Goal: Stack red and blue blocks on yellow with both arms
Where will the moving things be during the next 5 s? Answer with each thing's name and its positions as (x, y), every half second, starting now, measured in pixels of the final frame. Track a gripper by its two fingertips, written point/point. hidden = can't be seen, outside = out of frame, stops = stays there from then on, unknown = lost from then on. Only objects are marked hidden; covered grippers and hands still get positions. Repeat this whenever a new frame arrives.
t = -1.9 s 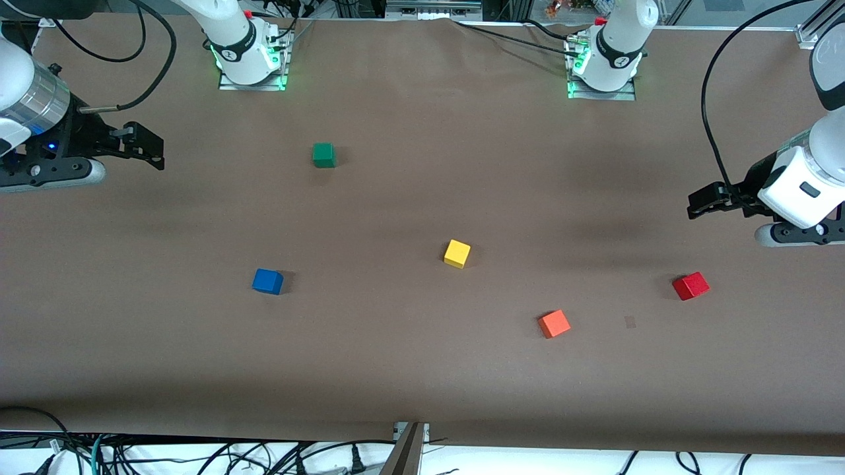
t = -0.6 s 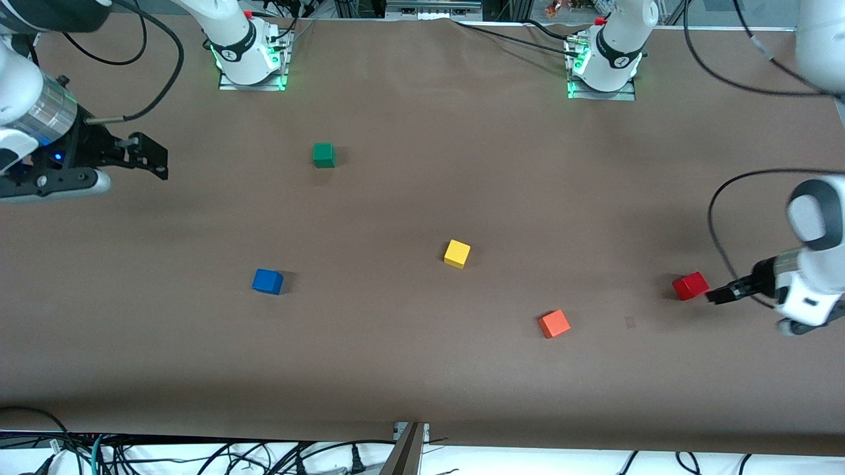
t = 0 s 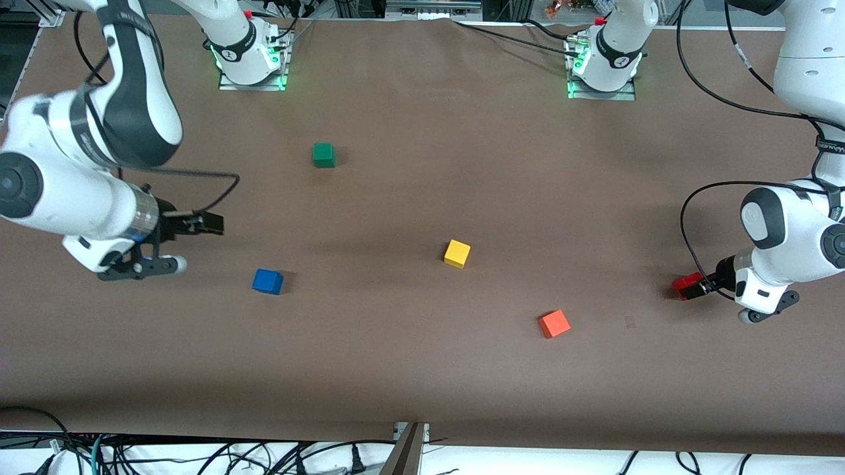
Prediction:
red block: (691, 286) (688, 288) (681, 291) (610, 290) (511, 260) (468, 245) (459, 244) stops
blue block: (268, 281) (268, 281) (268, 281) (268, 281) (259, 277) (249, 270) (246, 265) (257, 265) (263, 265) (275, 261) (321, 247)
robot's left gripper: (683, 293)/(712, 279) (682, 292)/(706, 280) (681, 295)/(698, 288) (605, 293)/(628, 291) (475, 251)/(497, 256) (455, 239)/(475, 246) (442, 234)/(462, 241) (444, 238)/(464, 246) (448, 241)/(468, 250) (443, 247)/(477, 260) (527, 276)/(574, 282)
robot's right gripper: (173, 236)/(218, 231) (226, 280)/(263, 280) (243, 291)/(277, 291) (258, 287)/(277, 287) (247, 283)/(268, 283) (235, 275)/(258, 274) (234, 274)/(258, 271) (245, 272)/(269, 270) (251, 271)/(275, 271) (259, 269)/(283, 269) (307, 252)/(332, 253)

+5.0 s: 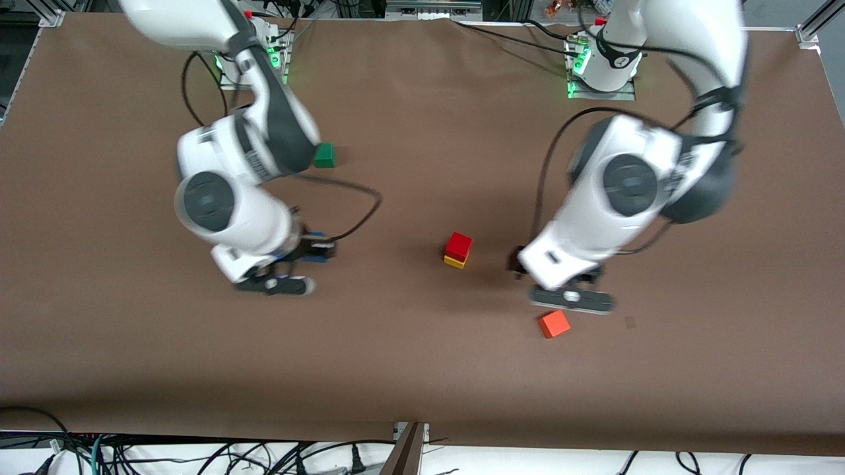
blue block: (316, 248) (413, 238) hidden hidden hidden hidden hidden hidden (461, 239) stops
robot's left gripper: (521, 275)/(567, 281) (685, 293)/(736, 285) (731, 269)/(781, 256) (731, 247)/(781, 234) (728, 237)/(781, 228) (730, 225)/(780, 218) (720, 209)/(769, 203) stops
robot's right gripper: (302, 253)/(326, 255) (407, 240)/(430, 243) (453, 244)/(475, 246) (452, 246)/(474, 247) (449, 248)/(471, 248) (450, 247)/(473, 247) (445, 246)/(478, 247) (410, 246)/(452, 251) (274, 227)/(321, 237) (127, 164)/(178, 168) (99, 158)/(150, 159)

